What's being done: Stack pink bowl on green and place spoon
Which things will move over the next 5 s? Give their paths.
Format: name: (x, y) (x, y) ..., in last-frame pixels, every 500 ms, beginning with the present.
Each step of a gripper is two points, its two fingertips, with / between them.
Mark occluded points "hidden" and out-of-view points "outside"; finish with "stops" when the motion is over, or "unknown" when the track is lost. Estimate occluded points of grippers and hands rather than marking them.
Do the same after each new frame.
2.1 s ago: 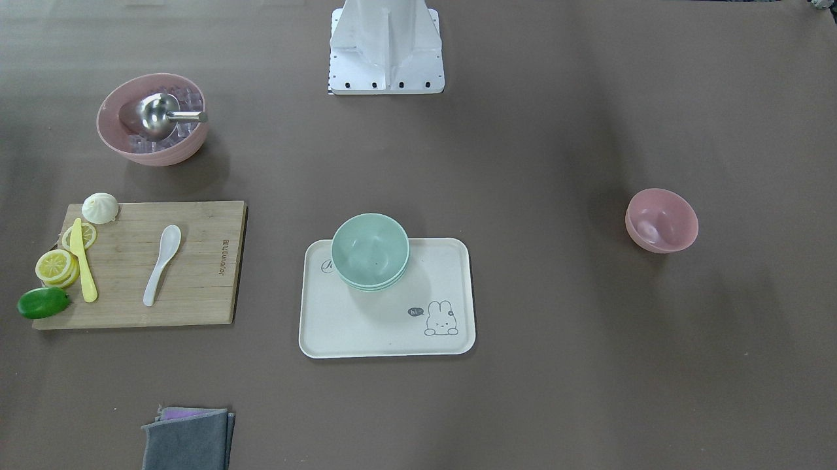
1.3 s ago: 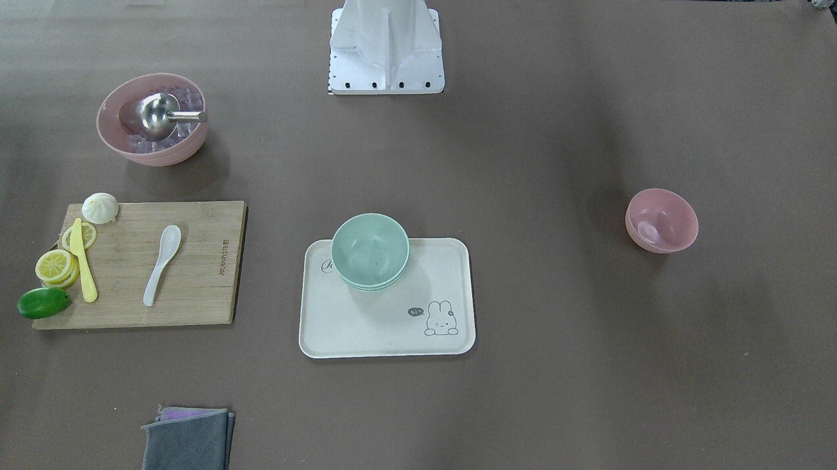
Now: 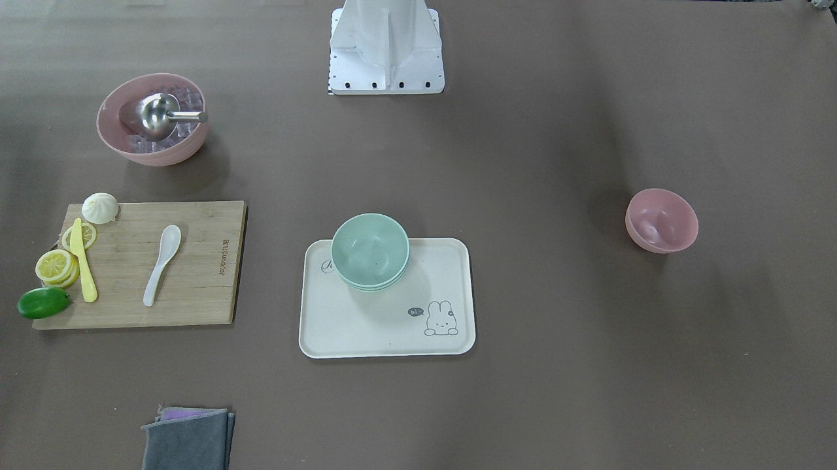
small pink bowl: (662, 221) (662, 221) (662, 221) (659, 221) (644, 222) (629, 223) (537, 215) (432, 210) (378, 218) (367, 231) (361, 234)
robot's left gripper: outside outside/(836, 178) (793, 207)/(751, 206) (713, 213)/(671, 213) (693, 226)/(663, 225) (667, 230)/(664, 230) (580, 223)/(577, 223) (461, 200)/(458, 201) (414, 219)/(410, 219) (406, 228)/(403, 229) (397, 235)/(394, 235)
robot's right gripper: outside outside outside outside (7, 246)/outside (10, 247)/outside (43, 261)/outside (120, 269)/(70, 274) (170, 269)/(128, 267) (180, 268)/(139, 266) (183, 266)/(143, 264)

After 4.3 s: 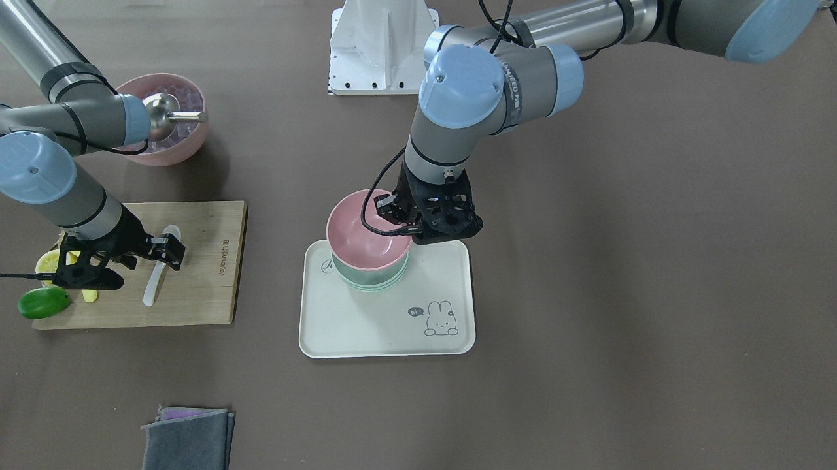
small pink bowl: (369, 230) (363, 233) (357, 236) (362, 241) (370, 247) stops
white spoon: (163, 260) (163, 260) (163, 260) (163, 261) (167, 262) (225, 260) (283, 257) (341, 255) (349, 264) stops
robot's left gripper: (409, 228)/(406, 228) (399, 233)/(396, 233) (395, 237)/(392, 237) (394, 238)/(389, 239) (417, 229)/(373, 230) (462, 218)/(413, 215) (566, 196)/(519, 189) (581, 193)/(535, 187) (607, 195)/(561, 191) (727, 190)/(680, 183) (819, 177)/(769, 168)
robot's right gripper: (178, 268)/(137, 266) (183, 267)/(143, 265) (183, 266)/(145, 264) (180, 267)/(146, 265) (171, 268)/(160, 268) (198, 276)/(187, 276) (300, 278)/(289, 276) (352, 271)/(341, 268) (352, 269)/(320, 258) (206, 275)/(156, 264) outside

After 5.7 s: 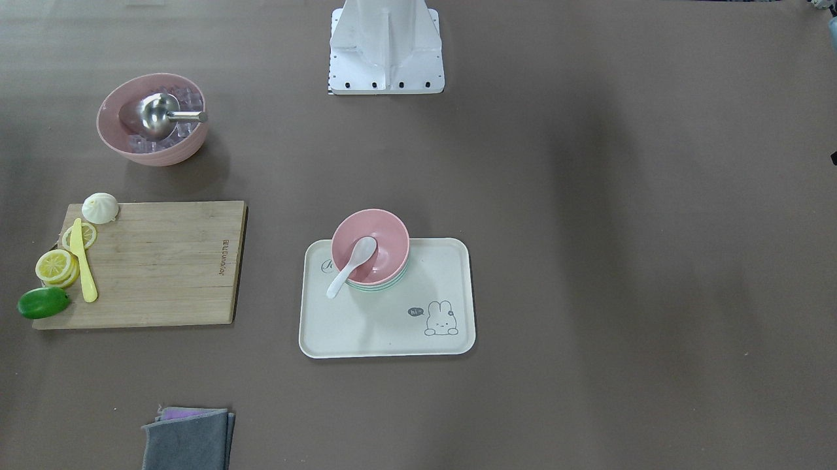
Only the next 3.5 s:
robot's left gripper: outside/(834, 162) outside outside outside outside stops

